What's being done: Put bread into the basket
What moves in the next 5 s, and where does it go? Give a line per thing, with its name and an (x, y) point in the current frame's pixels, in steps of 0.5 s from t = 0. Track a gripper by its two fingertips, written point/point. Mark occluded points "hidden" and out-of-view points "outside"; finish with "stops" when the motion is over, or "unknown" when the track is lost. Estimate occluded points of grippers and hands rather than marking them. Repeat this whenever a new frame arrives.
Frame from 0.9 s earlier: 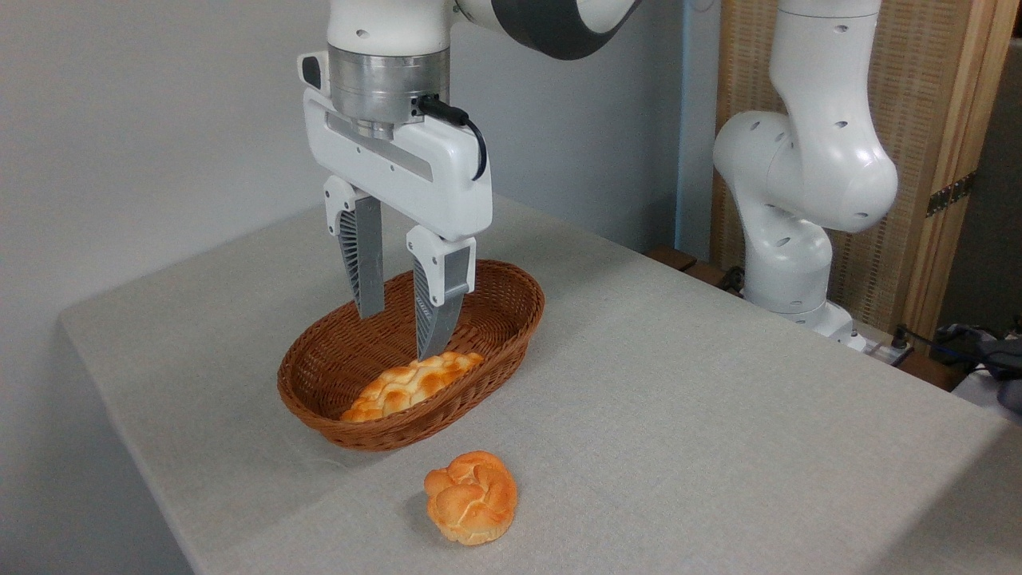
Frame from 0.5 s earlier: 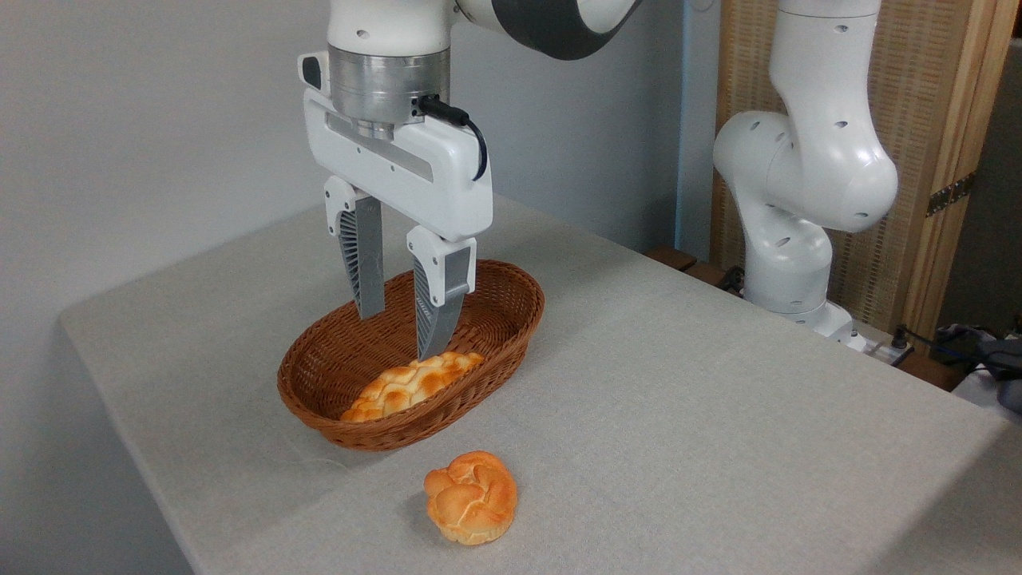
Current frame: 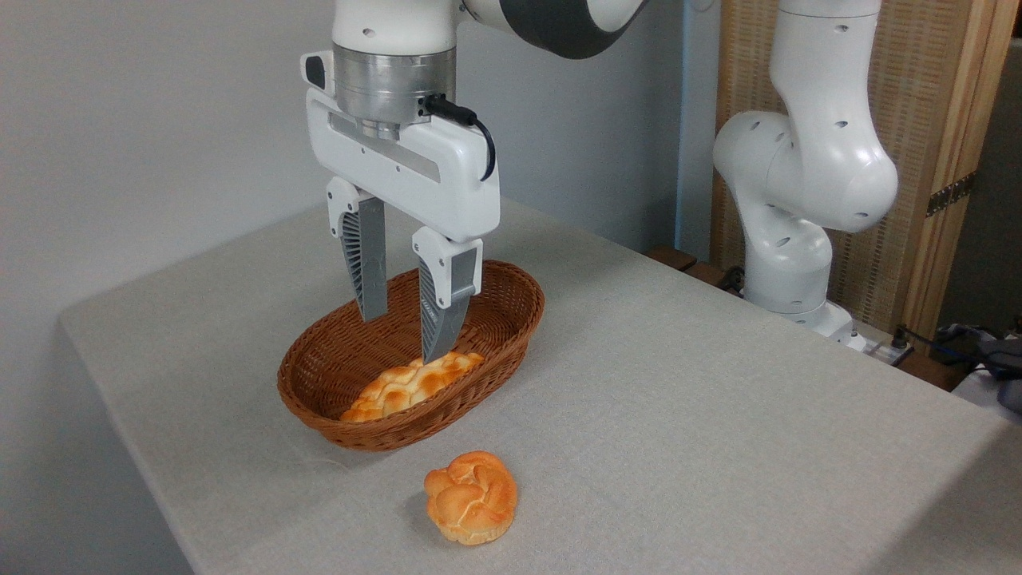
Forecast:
round knotted bread roll: (471, 497) (471, 497) (471, 497) (471, 497) (471, 497) (471, 497) (472, 497) (473, 498) (462, 481) (425, 427) (389, 372)
robot gripper: (375, 318)/(434, 361) (382, 351)/(446, 395) (396, 385)/(462, 431) (419, 421)/(483, 470) (435, 450)/(496, 501) (439, 470)/(497, 520) (444, 485)/(496, 531) (449, 488)/(487, 520) (438, 466)/(475, 498) (403, 411)/(438, 442) (368, 355)/(400, 387)

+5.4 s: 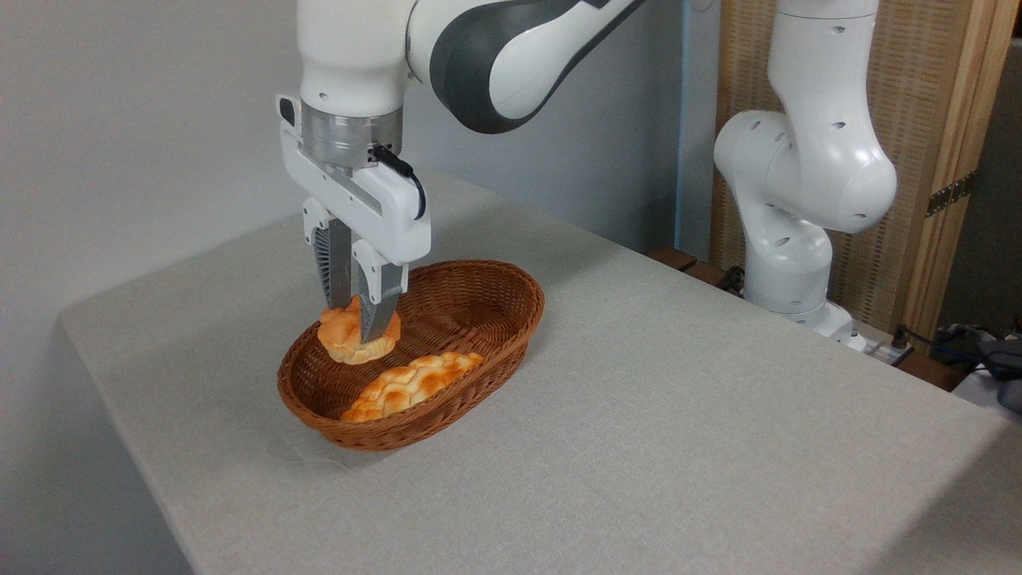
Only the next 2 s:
round knotted bread roll: (359, 329) (355, 354) (348, 375) stops
robot gripper: (340, 310)/(370, 342) (336, 309)/(375, 347) (335, 309)/(380, 352) (337, 319)/(390, 362) (340, 331)/(401, 374)

